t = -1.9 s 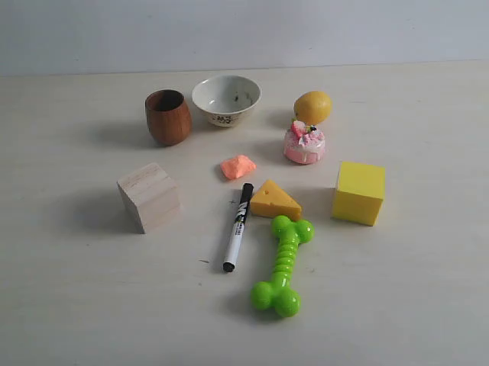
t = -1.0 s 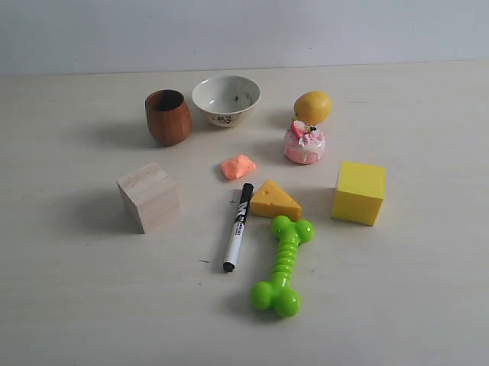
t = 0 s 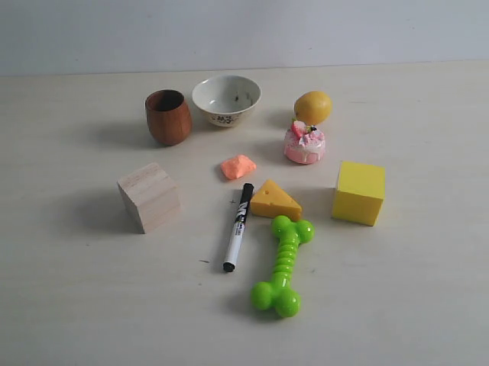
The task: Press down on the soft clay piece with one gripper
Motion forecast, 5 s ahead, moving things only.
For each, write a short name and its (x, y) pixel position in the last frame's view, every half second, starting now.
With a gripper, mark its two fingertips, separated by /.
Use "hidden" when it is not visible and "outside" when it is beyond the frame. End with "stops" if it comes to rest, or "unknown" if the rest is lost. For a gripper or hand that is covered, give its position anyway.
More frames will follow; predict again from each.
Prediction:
black gripper: outside outside outside (297, 94)/(301, 95) (273, 102)/(276, 103) (256, 101)/(260, 102) (255, 134)/(259, 134) (248, 150)/(252, 150) (238, 152)/(243, 151) (238, 164)/(242, 163) (238, 169)/(243, 168)

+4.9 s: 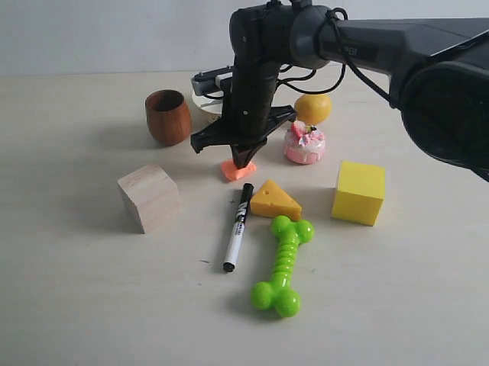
black gripper: (238, 169)/(243, 168) (237, 170)/(242, 169) (236, 171)/(241, 171) (236, 172)/(241, 171) (236, 172)/(241, 171) (234, 173)/(242, 171) (231, 172)/(242, 169) (230, 171)/(239, 168) (230, 170)/(236, 168) (244, 155)/(249, 155) (277, 131)/(282, 131)

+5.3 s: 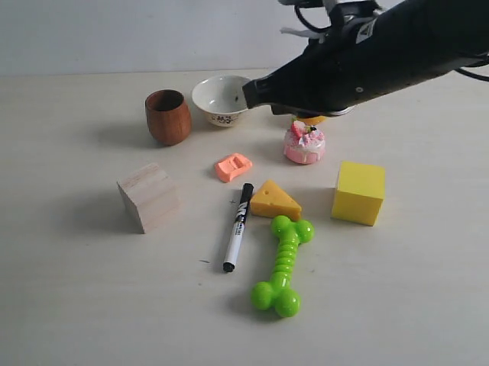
black gripper: (296, 117)/(301, 117) (348, 62)/(353, 62) outside outside outside outside outside outside outside outside outside

